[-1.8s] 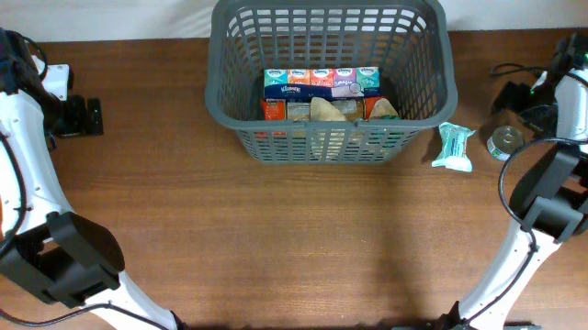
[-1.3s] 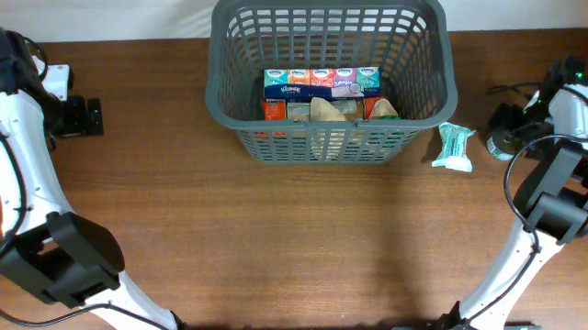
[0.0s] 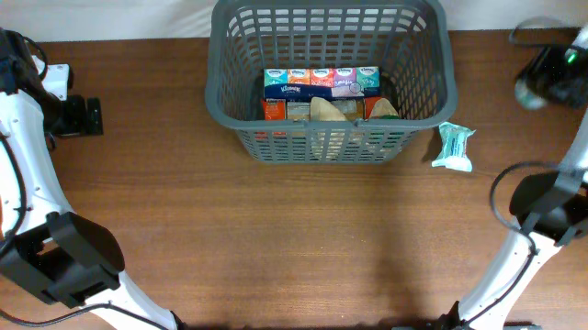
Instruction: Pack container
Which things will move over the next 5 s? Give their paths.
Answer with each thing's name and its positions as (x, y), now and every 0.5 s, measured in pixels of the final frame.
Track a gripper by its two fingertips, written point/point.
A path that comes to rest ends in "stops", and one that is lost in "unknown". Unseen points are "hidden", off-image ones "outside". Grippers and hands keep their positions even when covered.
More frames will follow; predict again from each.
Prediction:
mint green packet: (454, 147) (454, 147) (454, 147) (454, 147) (454, 147) (454, 147) (454, 147) (454, 147) (454, 147) (485, 101) (454, 42)
robot's right gripper: (523, 73)/(548, 89) (395, 13)/(433, 2) (326, 68)/(352, 55) (329, 115)/(353, 104) (321, 111)/(356, 95) outside (500, 97)/(534, 118) (429, 143)/(463, 152) (437, 148)/(458, 154) (464, 126)/(467, 127) (476, 4)/(479, 3)

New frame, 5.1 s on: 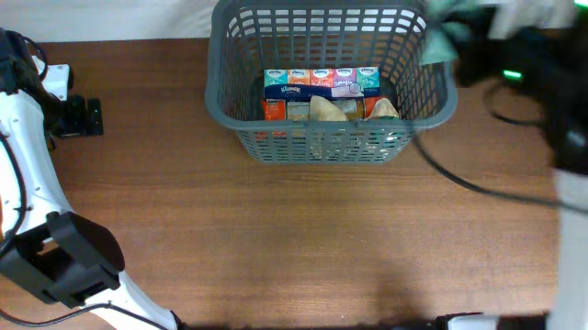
mint green packet: (445, 30) (323, 74) (287, 109) (286, 136) (286, 143) stops
robot's right gripper: (428, 15)/(431, 14) (325, 92)/(325, 91) (295, 130)/(316, 109) (327, 59)/(367, 29) outside (562, 36)/outside (562, 36)/outside (565, 37)/outside outside (510, 174)/(563, 193) (442, 197)/(485, 205)

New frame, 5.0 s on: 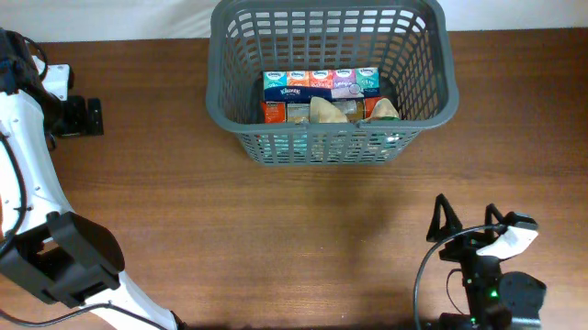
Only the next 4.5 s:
robot's left gripper: (47, 133)/(101, 128) (47, 133)/(101, 128) (47, 133)/(101, 128) (47, 133)/(101, 128) (49, 127)/(105, 123) (78, 122)/(145, 128) (130, 165)/(192, 174) (154, 194)/(207, 203) (160, 199)/(210, 209) (160, 199)/(210, 209)
robot's right gripper: (442, 197)/(485, 205) (437, 199)/(478, 206) (430, 203)/(470, 212) stops

